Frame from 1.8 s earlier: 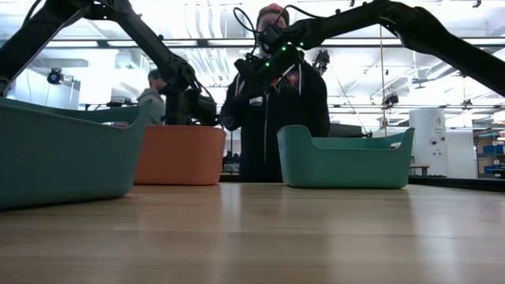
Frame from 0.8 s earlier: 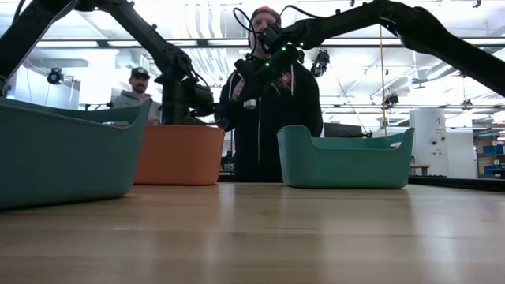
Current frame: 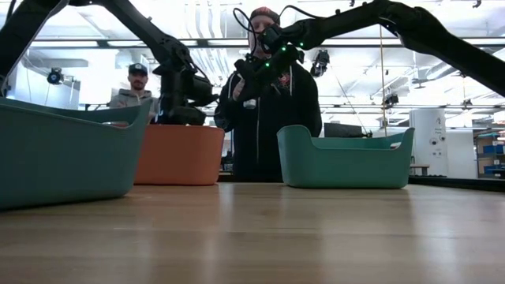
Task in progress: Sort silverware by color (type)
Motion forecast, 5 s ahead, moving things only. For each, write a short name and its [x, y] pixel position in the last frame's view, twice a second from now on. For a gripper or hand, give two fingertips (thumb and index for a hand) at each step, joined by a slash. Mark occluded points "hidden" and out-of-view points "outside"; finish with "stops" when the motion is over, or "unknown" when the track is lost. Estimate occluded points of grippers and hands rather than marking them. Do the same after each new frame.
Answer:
hand on the left: [245, 82]/[253, 87] [245, 82]/[253, 87] [245, 82]/[253, 87] [245, 82]/[253, 87] [245, 82]/[254, 88] [245, 82]/[255, 89] [245, 82]/[256, 89] [245, 80]/[255, 88] [230, 97]/[221, 98] outside outside
robot's left gripper: [169, 156]/[169, 156] [166, 145]/[166, 145] [167, 146]/[167, 146] [172, 151]/[172, 151] [174, 152]/[174, 152] [180, 142]/[180, 142] [196, 104]/[197, 103] [201, 59]/[201, 58] [181, 74]/[182, 72] [170, 49]/[171, 46] [163, 47]/[163, 45]
robot's right gripper: [240, 99]/[240, 99] [240, 99]/[240, 99] [240, 99]/[240, 99] [240, 98]/[240, 98] [240, 99]/[240, 99] [241, 95]/[241, 95] [243, 87]/[243, 87] [240, 75]/[240, 75] [239, 69]/[239, 69] [231, 47]/[231, 47] [229, 35]/[229, 35]

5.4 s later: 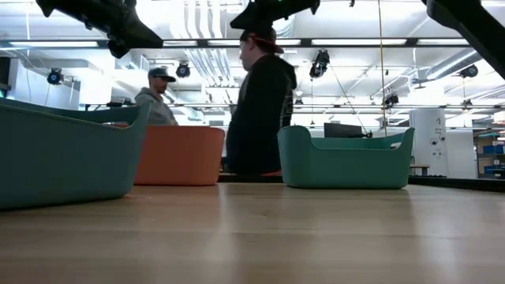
hand on the left: outside [208, 95]/[198, 99] [174, 89]/[162, 92] [153, 85]/[142, 86] [145, 77]/[138, 80] [185, 57]/[198, 70] [232, 83]/[240, 90] [234, 88]/[244, 92] [234, 87]/[244, 92] [234, 87]/[244, 92] [243, 93]/[253, 98]
robot's left gripper: [162, 46]/[163, 44] [162, 48]/[162, 46] [162, 49]/[162, 47] [162, 49]/[162, 47] [162, 47]/[163, 45] [164, 44]/[164, 42] [167, 59]/[168, 57] [161, 121]/[163, 120] [160, 115]/[160, 114] [164, 105]/[164, 104] [163, 83]/[164, 81]
robot's right gripper: [233, 23]/[233, 24] [234, 21]/[234, 21] [231, 19]/[231, 19] [243, 16]/[243, 16] [265, 19]/[265, 19] [287, 26]/[287, 26] [289, 27]/[289, 27] [289, 27]/[289, 27] [290, 35]/[290, 35] [293, 41]/[293, 41] [291, 35]/[291, 35]

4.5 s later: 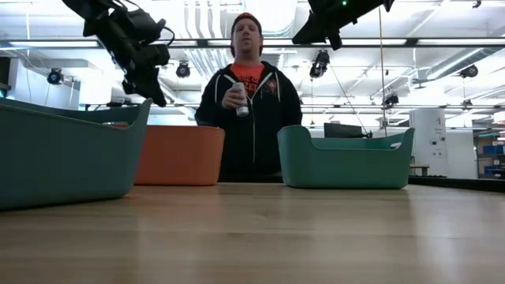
hand on the left: [234, 87]/[244, 92] [243, 93]/[253, 98] [253, 98]/[262, 104] [263, 104]/[271, 110] [301, 107]/[309, 112] [339, 110]/[348, 114] [362, 111]/[371, 115] outside outside outside outside
robot's left gripper: [164, 105]/[164, 104] [163, 83]/[164, 81] [157, 68]/[157, 66] [160, 89]/[161, 88] [168, 123]/[170, 121] [172, 138]/[174, 137] [170, 146]/[172, 146] [169, 145]/[169, 145] [175, 150]/[177, 149] [174, 160]/[175, 160] [174, 162]/[175, 162]

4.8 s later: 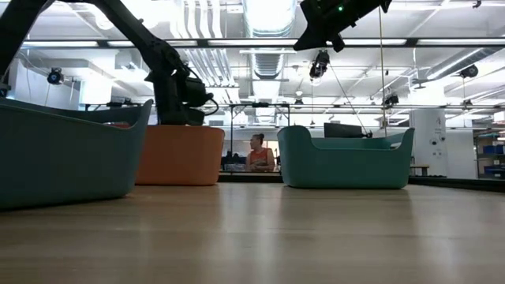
robot's left gripper: [174, 161]/[174, 160] [172, 168]/[173, 168] [176, 153]/[177, 152] [205, 60]/[205, 58] [200, 19]/[201, 16] outside outside outside [120, 1]/outside [131, 35]/[129, 31] [132, 44]/[130, 40]
robot's right gripper: [294, 49]/[294, 49] [294, 49]/[294, 49] [292, 42]/[292, 42] [283, 24]/[283, 24] [307, 4]/[307, 4] [322, 27]/[322, 27] [345, 39]/[345, 39] [346, 46]/[346, 46] [351, 52]/[351, 52] [361, 60]/[361, 60] [374, 70]/[374, 70]

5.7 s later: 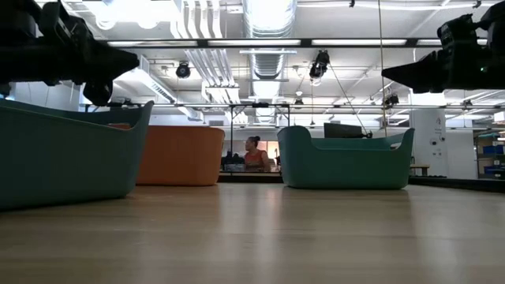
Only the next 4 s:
robot's left gripper: [140, 64]/[139, 61] [142, 68]/[140, 65] [143, 71]/[142, 69] [143, 74]/[142, 71] stops
robot's right gripper: [377, 87]/[377, 87] [377, 88]/[377, 88] [380, 79]/[380, 79] [387, 66]/[387, 66] [406, 75]/[406, 75] [410, 67]/[410, 67] [420, 65]/[420, 65] stops

